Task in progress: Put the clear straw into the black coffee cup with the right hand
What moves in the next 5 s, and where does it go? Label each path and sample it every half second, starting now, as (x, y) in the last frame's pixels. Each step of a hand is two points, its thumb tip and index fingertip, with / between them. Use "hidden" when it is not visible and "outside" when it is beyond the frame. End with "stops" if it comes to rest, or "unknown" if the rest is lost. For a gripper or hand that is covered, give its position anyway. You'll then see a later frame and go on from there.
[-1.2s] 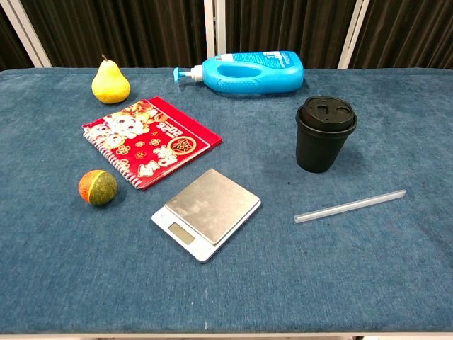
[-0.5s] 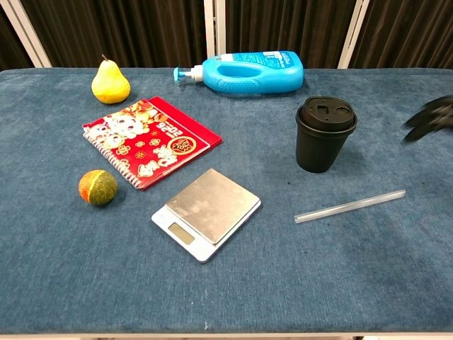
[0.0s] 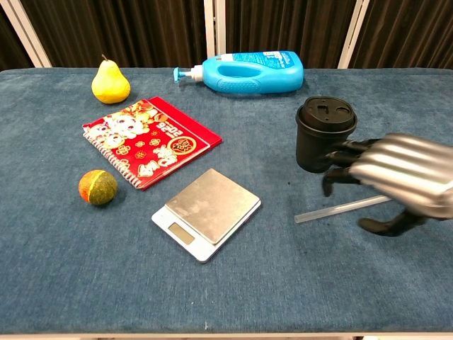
clear plastic straw: (350, 206) (351, 207) (353, 208) (355, 189) (359, 104) (360, 39) (336, 45) (339, 51) (345, 62) (349, 77) (348, 90)
right robot hand: (360, 223)/(327, 194) (331, 224)/(313, 207) (330, 221)/(322, 210) (333, 199)/(328, 188) (349, 94)/(346, 81) (356, 5)/(360, 1) (333, 13)/(337, 3) (336, 21)/(342, 10) (345, 38)/(349, 25) (350, 51)/(353, 38) outside

